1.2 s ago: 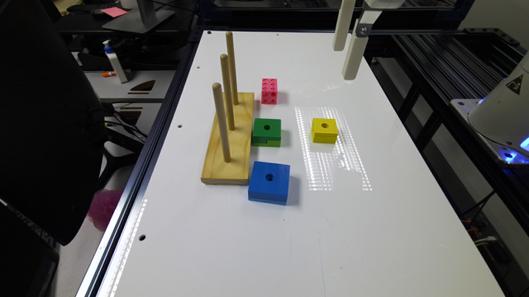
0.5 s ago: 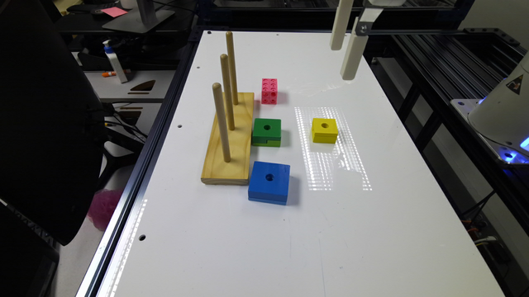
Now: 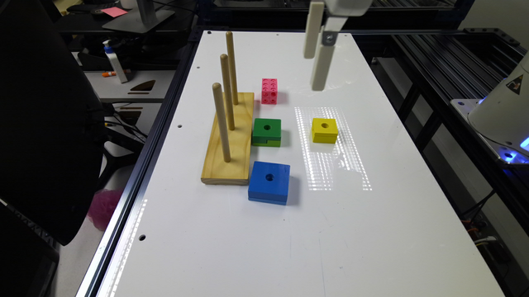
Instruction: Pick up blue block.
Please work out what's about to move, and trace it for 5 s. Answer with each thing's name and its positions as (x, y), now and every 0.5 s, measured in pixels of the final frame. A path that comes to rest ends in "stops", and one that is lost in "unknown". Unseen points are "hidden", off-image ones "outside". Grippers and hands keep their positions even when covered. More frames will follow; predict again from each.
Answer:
gripper: (309, 66) (298, 80) (300, 84) (300, 88) (294, 110) (286, 142) (280, 147) (277, 159) (271, 165) (271, 172) (271, 173)

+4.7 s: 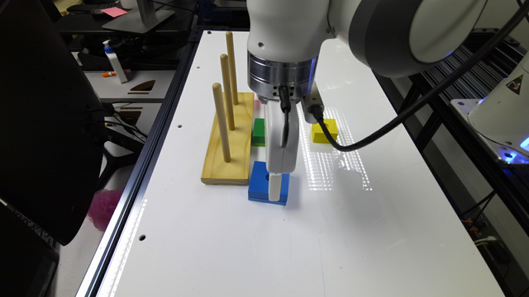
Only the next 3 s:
blue block: (269, 183) (269, 183) (269, 183) (270, 184) (270, 178) (270, 169) (270, 159)
gripper: (271, 172) (271, 174) (267, 176) (266, 184) (266, 184) (266, 183) (264, 168)

